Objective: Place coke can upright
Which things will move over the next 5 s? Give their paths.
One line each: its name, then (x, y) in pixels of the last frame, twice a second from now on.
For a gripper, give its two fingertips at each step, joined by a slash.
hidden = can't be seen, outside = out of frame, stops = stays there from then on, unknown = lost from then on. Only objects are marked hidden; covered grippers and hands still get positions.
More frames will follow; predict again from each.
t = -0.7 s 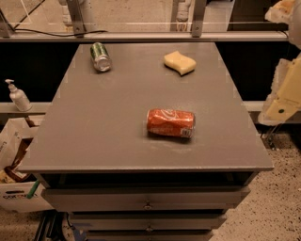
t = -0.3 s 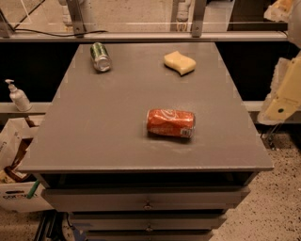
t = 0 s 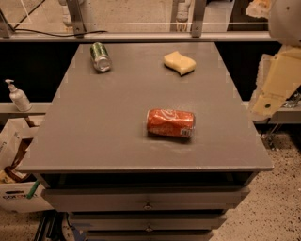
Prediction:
robot gripper: (255, 117)/(249, 11) (244, 114)/(234, 11) (221, 117)/(204, 23) (202, 121)/(180, 32) (197, 120)/(174, 32) (186, 128)/(166, 49) (174, 135)/(159, 65) (174, 142)/(159, 80) (173, 149)/(159, 91) (172, 147)/(163, 99) (168, 139)/(166, 113)

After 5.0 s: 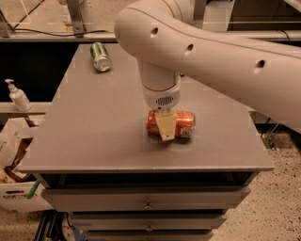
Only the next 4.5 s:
red coke can: (171, 124) (170, 120) (171, 111) (172, 100) (172, 94) (170, 92) (168, 95) (165, 98) (161, 101) (159, 102)
robot gripper: (168, 139)/(166, 113) (166, 134)/(165, 110) (165, 125)/(163, 100) (165, 113)/(163, 89) (164, 105)/(162, 82) (163, 102)/(160, 79) (161, 103)/(160, 80) (158, 106)/(158, 83) (154, 109)/(155, 85) (151, 110)/(153, 85)

